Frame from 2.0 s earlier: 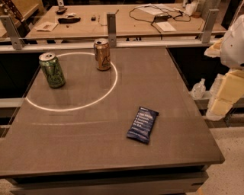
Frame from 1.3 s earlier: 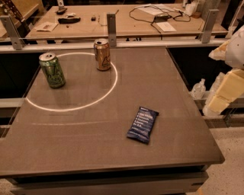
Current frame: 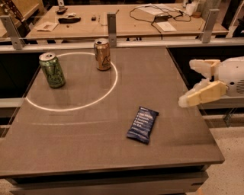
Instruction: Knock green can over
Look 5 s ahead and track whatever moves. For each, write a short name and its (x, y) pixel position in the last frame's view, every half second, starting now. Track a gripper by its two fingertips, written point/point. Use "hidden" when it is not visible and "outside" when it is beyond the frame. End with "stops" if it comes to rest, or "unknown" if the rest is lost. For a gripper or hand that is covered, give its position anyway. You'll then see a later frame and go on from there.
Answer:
robot gripper: (181, 103)/(191, 64) (173, 99)/(182, 63) (166, 95)/(176, 61) (142, 88)/(157, 59) (122, 82)/(143, 56) (109, 77)/(133, 52) (97, 73)/(122, 48) (85, 74)/(110, 48) (72, 75)/(95, 47) (62, 77)/(85, 49) (58, 77)/(82, 49)

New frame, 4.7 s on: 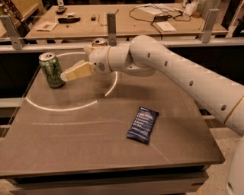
green soda can: (52, 70) (52, 70) (52, 70) (52, 70) (52, 70) (50, 72) (51, 71) (55, 67) (59, 58) (63, 50) (67, 41)
robot gripper: (62, 77)/(85, 49) (56, 77)/(80, 50) (48, 78)/(74, 50) (39, 79)/(67, 51) (31, 80)/(58, 54) (30, 75)/(48, 58) (33, 71)/(46, 59) (38, 66)/(49, 56) (44, 60)/(54, 47) (49, 56)/(58, 38) (54, 52)/(62, 29)

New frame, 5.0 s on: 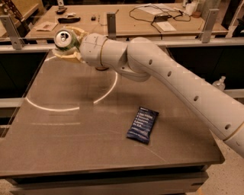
green soda can: (67, 41) (67, 40) (67, 38) (70, 37) (74, 33) (76, 30) (75, 30) (76, 31) (77, 34) (77, 39) (74, 49)
robot gripper: (54, 52)/(62, 29) (55, 51)/(61, 27) (56, 51)/(60, 25) (62, 49)/(59, 22) (67, 44)/(61, 23) (69, 40)/(62, 24) (69, 40)/(61, 25) (69, 39)/(60, 28) (70, 37)/(62, 36) (70, 39)/(63, 47) (68, 47)/(61, 61)

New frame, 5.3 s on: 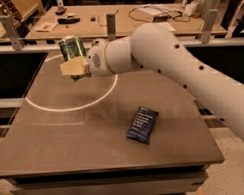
green soda can: (75, 58) (74, 66) (75, 72) (77, 76) (79, 80) (80, 86) (81, 91) (81, 93) stops
robot gripper: (69, 56)/(61, 69) (69, 65)/(60, 77) (71, 71)/(61, 83) (73, 75)/(63, 87) (75, 80)/(65, 91) (77, 85)/(67, 97) (79, 89)/(69, 103) (79, 90)/(69, 105) (79, 90)/(69, 106) (81, 90)/(68, 109) (89, 86)/(69, 113)

